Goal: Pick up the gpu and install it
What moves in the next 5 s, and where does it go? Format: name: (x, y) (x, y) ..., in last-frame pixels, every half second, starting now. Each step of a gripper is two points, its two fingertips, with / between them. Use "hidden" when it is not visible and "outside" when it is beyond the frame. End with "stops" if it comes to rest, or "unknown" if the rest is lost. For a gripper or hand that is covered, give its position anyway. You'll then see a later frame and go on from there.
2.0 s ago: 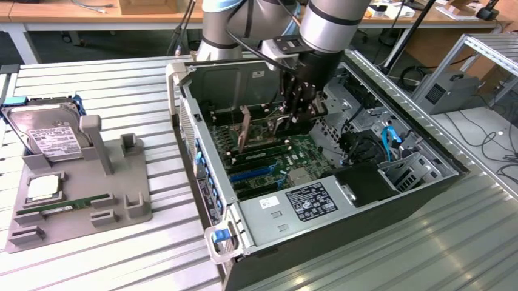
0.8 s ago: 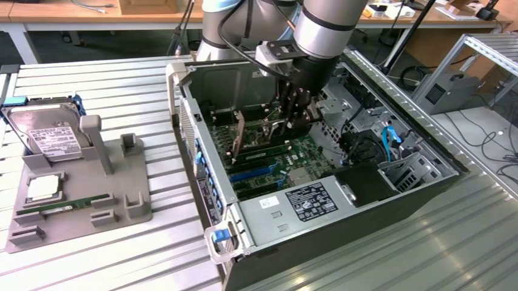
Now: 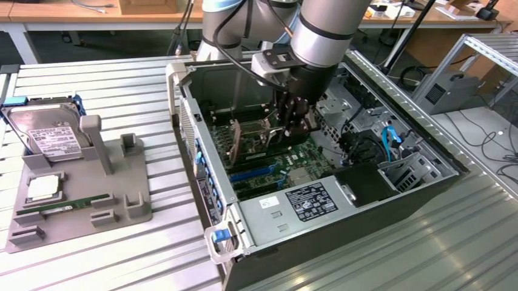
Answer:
graphics card with metal bracket: (269, 140) (266, 143) (263, 147) (260, 152) (257, 157) (255, 160) stops
gripper: (280, 131)/(283, 138) (276, 136)/(279, 142) (272, 139)/(275, 146) (267, 144)/(271, 151) (264, 149)/(268, 156) (260, 152)/(264, 159) stops

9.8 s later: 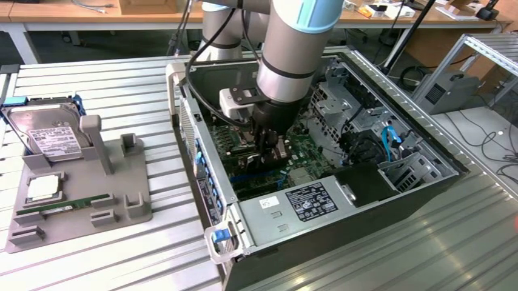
gripper: (257, 158)/(260, 165) (257, 158)/(260, 165) (257, 159)/(260, 166) (257, 159)/(260, 166) (257, 159)/(260, 166) (255, 155)/(262, 170) (256, 148)/(263, 163) (260, 146)/(260, 147) (267, 141)/(267, 142) (280, 139)/(280, 139) (286, 137)/(286, 138)

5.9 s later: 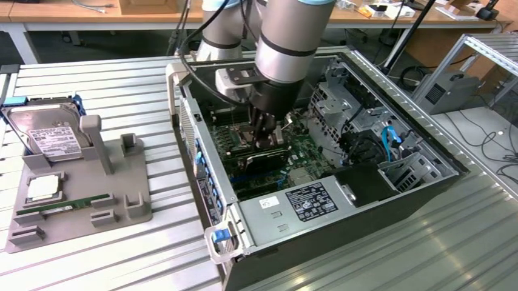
gripper: (257, 149)/(257, 149) (244, 155)/(244, 156) (242, 157)/(242, 158) (241, 160)/(241, 160) (241, 161)/(241, 161) (241, 162)/(241, 162) (244, 162)/(244, 162) (258, 158)/(258, 159) (272, 155)/(272, 156) (283, 152)/(283, 153) (288, 140)/(288, 140)

